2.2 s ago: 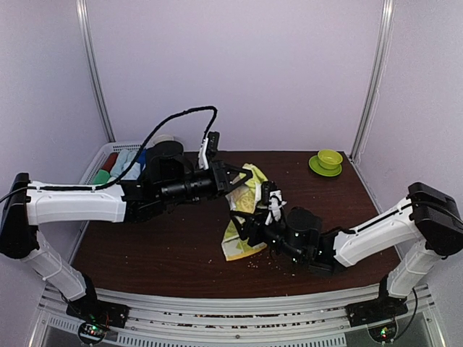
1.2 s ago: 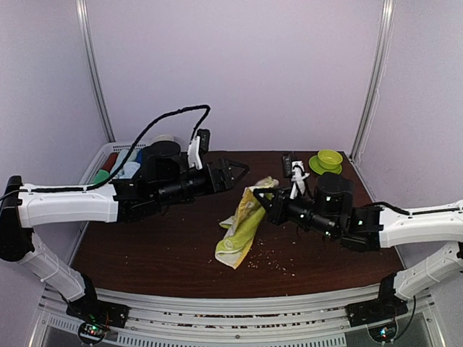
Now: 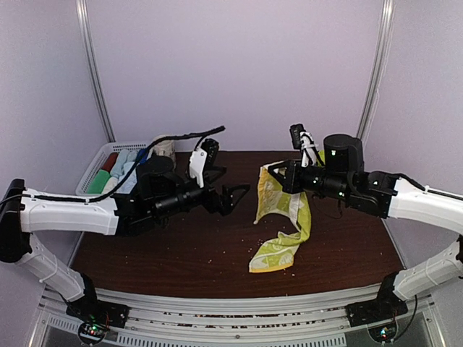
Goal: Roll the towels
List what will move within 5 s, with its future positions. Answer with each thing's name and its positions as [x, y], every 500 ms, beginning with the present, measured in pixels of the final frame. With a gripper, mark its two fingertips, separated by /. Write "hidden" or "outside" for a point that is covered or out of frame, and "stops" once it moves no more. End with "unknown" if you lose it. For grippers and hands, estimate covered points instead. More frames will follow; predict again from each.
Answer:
green and white patterned towel: [283, 217] [278, 222] [273, 226] [259, 220] [233, 217] [219, 219] [216, 218] [210, 214] [224, 205] [229, 210] [230, 218]
robot's left gripper: [227, 170]/[249, 187] [238, 178]/[255, 205] [248, 185]/[254, 197] [242, 187]/[242, 187] [191, 154]/[191, 154] [181, 172]/[181, 172] [177, 175]/[177, 175] [170, 173]/[170, 173] [158, 159]/[158, 159] [158, 182]/[158, 182] [173, 197]/[173, 197]
robot's right gripper: [269, 169]/[269, 169] [252, 183]/[252, 183] [246, 190]/[246, 190] [244, 193]/[251, 192] [261, 214]/[271, 206] [259, 270]/[268, 257] [260, 275]/[266, 264] [264, 255]/[264, 255] [308, 176]/[308, 176] [306, 193]/[306, 193] [297, 201]/[297, 201]

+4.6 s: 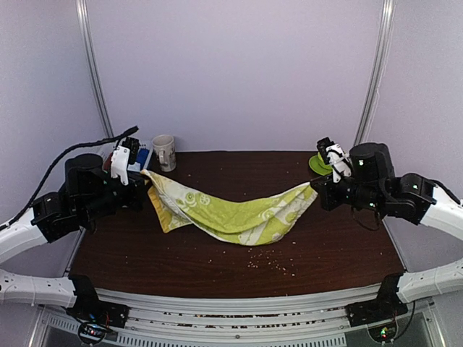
green and white patterned towel: [229, 213] [230, 220] [232, 227] [234, 233] [236, 233] [235, 233] [234, 232] [236, 231] [240, 228] stops
robot's left gripper: [154, 177]/[154, 177] [175, 203]/[175, 203] [178, 205]/[178, 205] [174, 205]/[174, 205] [171, 204]/[171, 204] [170, 205]/[170, 205] [169, 213]/[170, 214] [160, 228]/[175, 234] [175, 239]/[186, 247] [183, 240]/[191, 248] [190, 247]/[195, 254]
robot's right gripper: [312, 183]/[312, 183] [297, 204]/[299, 203] [287, 203]/[306, 193] [276, 249]/[288, 235] [266, 268]/[276, 250] [280, 271]/[290, 254] [286, 261]/[286, 261] [299, 232]/[299, 232] [307, 216]/[307, 216] [309, 209]/[309, 209] [309, 209]/[309, 209]

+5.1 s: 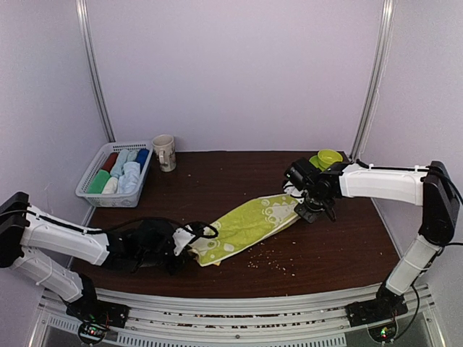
green and white patterned towel: [243, 228] [245, 227] [250, 224] [253, 221] [253, 220] [253, 220] [256, 196] [241, 196] [243, 235] [244, 238] [246, 237]
robot's left gripper: [191, 249]/[195, 255] [195, 246]/[200, 254] [189, 231]/[209, 256] [199, 255]/[210, 281] [201, 259]/[206, 275] [206, 263]/[206, 263] [180, 184]/[180, 184] [159, 166]/[159, 166] [178, 212]/[178, 212] [178, 220]/[178, 220] [179, 222]/[179, 222]
robot's right gripper: [309, 209]/[309, 209] [310, 209]/[310, 209] [312, 200]/[312, 200] [312, 198]/[312, 198] [311, 199]/[311, 199] [311, 197]/[311, 197] [334, 152]/[334, 152] [340, 158]/[340, 158] [302, 219]/[303, 219] [286, 227]/[294, 217] [291, 216]/[296, 211]

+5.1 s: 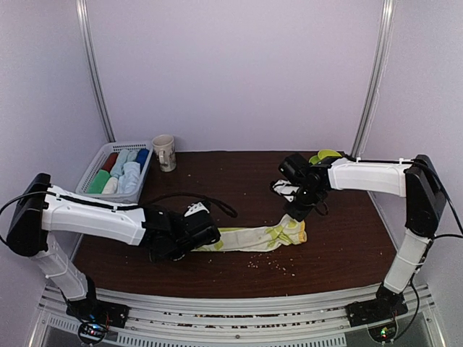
green and white patterned towel: [246, 237] [247, 227] [247, 193] [255, 209] [251, 218] [252, 208] [252, 212] [252, 215] [255, 222] [255, 225] [255, 226]
robot's left gripper: [179, 223]/[179, 223] [179, 220]/[179, 220] [153, 176]/[153, 176] [162, 179]/[162, 179] [187, 192]/[187, 192] [187, 185]/[187, 185] [183, 183]/[183, 183] [187, 198]/[187, 198] [186, 206]/[186, 206] [186, 216]/[186, 216] [184, 223]/[184, 223]
robot's right gripper: [293, 215]/[296, 211] [299, 200]/[299, 200] [342, 151]/[342, 151] [338, 168]/[338, 168] [316, 186]/[316, 186] [315, 176]/[315, 176] [316, 183]/[316, 183] [323, 196]/[323, 196] [325, 206]/[325, 206] [326, 211]/[326, 211] [327, 212]/[327, 212]

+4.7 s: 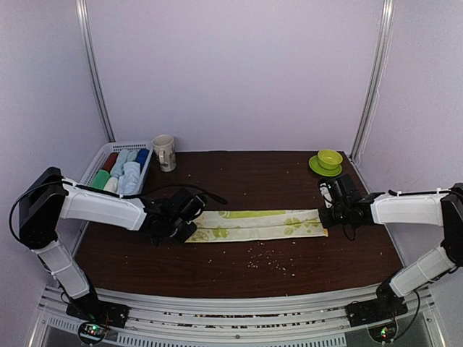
robot's left gripper: [184, 222]/[184, 222] [185, 225]/[185, 225] [180, 223]/[185, 228] [167, 211]/[184, 225] [170, 205]/[191, 220] [173, 202]/[193, 213] [185, 197]/[204, 208] [177, 204]/[195, 214] [170, 191]/[195, 202] [166, 205]/[193, 217] [169, 206]/[197, 218]
robot's right gripper: [326, 212]/[326, 212] [327, 212]/[327, 212] [323, 214]/[327, 212] [323, 207]/[340, 202] [314, 204]/[334, 201] [316, 217]/[329, 218] [297, 207]/[308, 211] [299, 206]/[309, 211] [308, 194]/[323, 200] [313, 219]/[328, 223] [310, 218]/[320, 221]

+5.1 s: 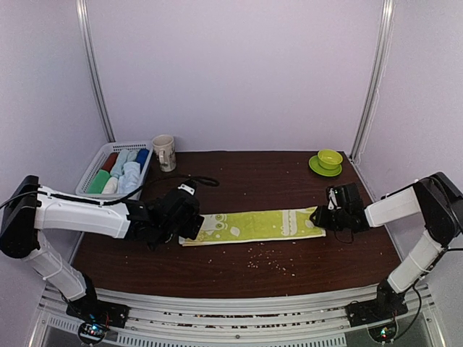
green and white patterned towel: [252, 226] [272, 219] [282, 216] [277, 219] [270, 221] stops
robot's left gripper: [169, 206]/[197, 219] [170, 209]/[197, 222] [166, 214]/[193, 227] [167, 216]/[194, 229] [164, 221]/[192, 234] [164, 222]/[191, 235] [166, 226]/[192, 240] [192, 215]/[217, 227] [211, 204]/[230, 211] [215, 210]/[228, 216] [207, 193]/[231, 203]
robot's right gripper: [310, 218]/[318, 220] [323, 210]/[324, 210] [324, 184]/[324, 184] [278, 202]/[278, 201] [259, 210]/[259, 210] [247, 215]/[249, 215] [237, 218]/[245, 217] [273, 203]/[280, 203] [288, 211]/[291, 211] [293, 220]/[296, 220] [290, 199]/[300, 202]

